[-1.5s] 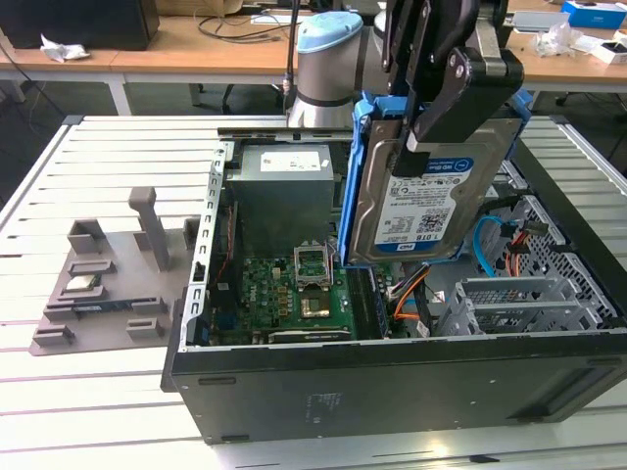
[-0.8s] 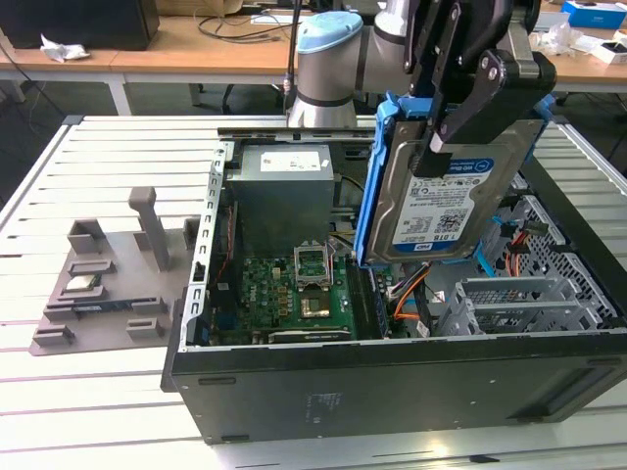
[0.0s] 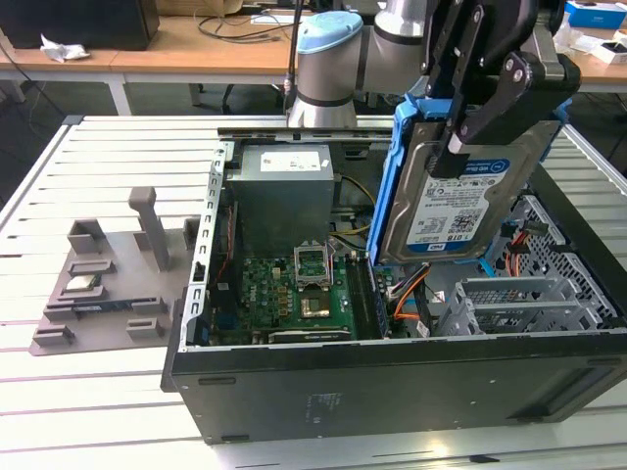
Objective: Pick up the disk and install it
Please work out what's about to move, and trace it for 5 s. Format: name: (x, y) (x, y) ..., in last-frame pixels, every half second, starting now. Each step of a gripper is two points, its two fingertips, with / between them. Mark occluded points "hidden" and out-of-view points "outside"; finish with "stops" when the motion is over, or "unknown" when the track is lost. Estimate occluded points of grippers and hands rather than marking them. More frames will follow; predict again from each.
hard drive in blue caddy: (459, 183) (471, 183) (482, 184) (494, 184) (505, 184) (517, 185) (527, 185) (533, 185) (556, 186) (575, 188) (593, 208)
gripper: (436, 156)/(448, 180) (447, 157)/(459, 181) (464, 158)/(477, 182) (474, 158)/(488, 182) (484, 159)/(498, 182) (495, 159)/(510, 183) (502, 160)/(517, 183) (511, 160)/(526, 184) (530, 162)/(547, 185) (548, 163)/(566, 186) (562, 164)/(580, 187)

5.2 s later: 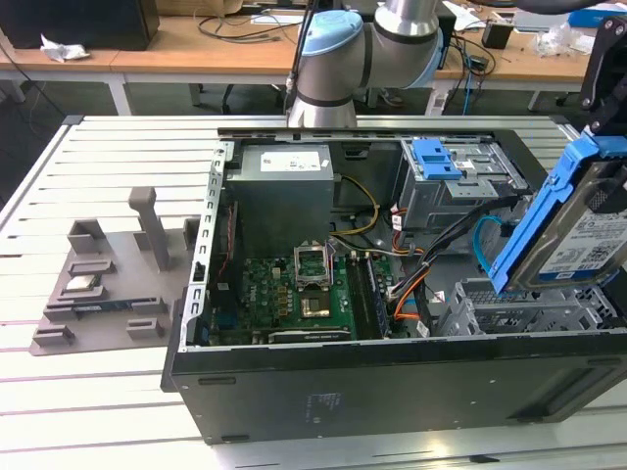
hard drive in blue caddy: (601, 215) (603, 224) (604, 229) (602, 229) (600, 229) (599, 229) (596, 229) (588, 230) (575, 232) (560, 234) (555, 244)
gripper: (573, 179)/(593, 203) (584, 201)/(605, 227) (584, 202)/(603, 228) (580, 202)/(599, 229) (578, 202)/(597, 229) (578, 202)/(597, 229) (577, 202)/(596, 228) (567, 203)/(585, 229) (547, 198)/(563, 222) (541, 205)/(556, 229) (538, 210)/(552, 234)

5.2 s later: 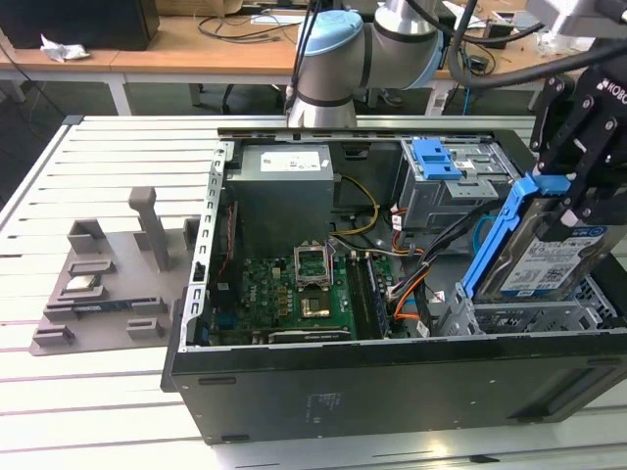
hard drive in blue caddy: (554, 248) (549, 256) (544, 263) (543, 264) (543, 264) (532, 279) (522, 294) (512, 309) (502, 324) stops
gripper: (534, 216)/(548, 239) (526, 228)/(539, 251) (523, 233)/(536, 256) (523, 233)/(535, 256) (522, 233)/(535, 257) (520, 228)/(539, 262) (519, 225)/(541, 265) (519, 227)/(539, 264) (523, 239)/(532, 254) (527, 246)/(528, 247) (527, 247)/(527, 247)

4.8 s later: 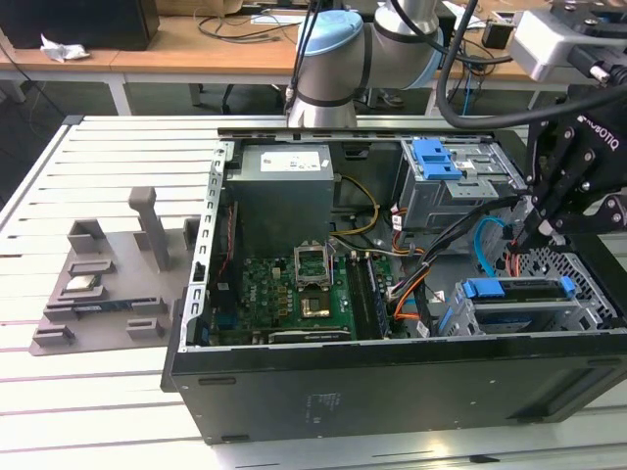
gripper: (527, 246)/(527, 247) (527, 247)/(527, 247) (527, 247)/(527, 248) (529, 247)/(530, 248) (543, 247)/(543, 247) (555, 246)/(556, 246) stops

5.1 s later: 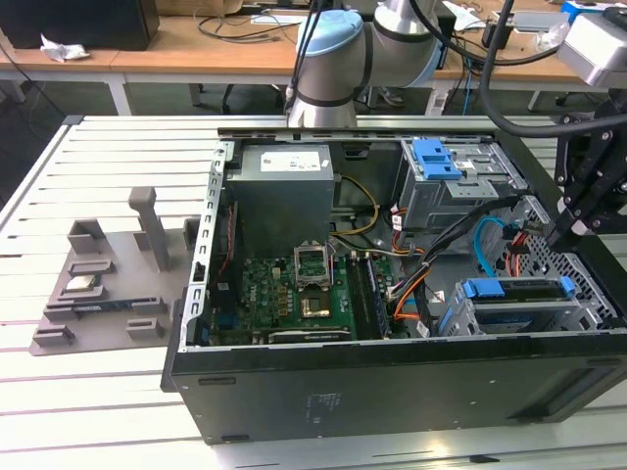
gripper: (556, 246)/(556, 246) (556, 234)/(556, 235) (556, 228)/(556, 228) (555, 223)/(556, 224) (554, 221)/(555, 222) (551, 223)/(551, 223) (544, 222)/(545, 222) stops

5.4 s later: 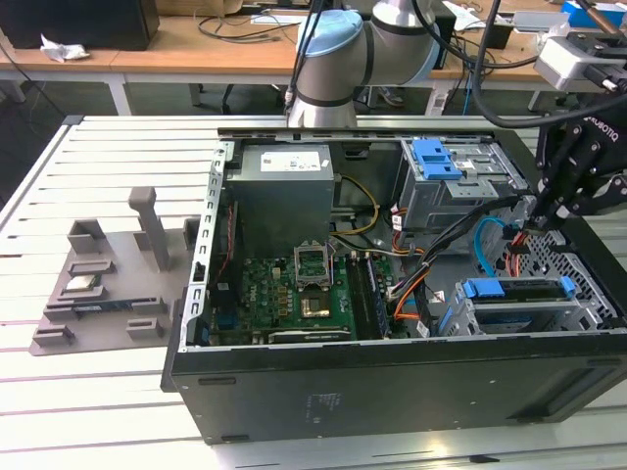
gripper: (538, 220)/(545, 230) (535, 214)/(550, 236) (535, 214)/(550, 236) (531, 209)/(546, 230) (526, 203)/(541, 223) (524, 204)/(538, 224) (521, 209)/(534, 229) (519, 212)/(532, 232) stops

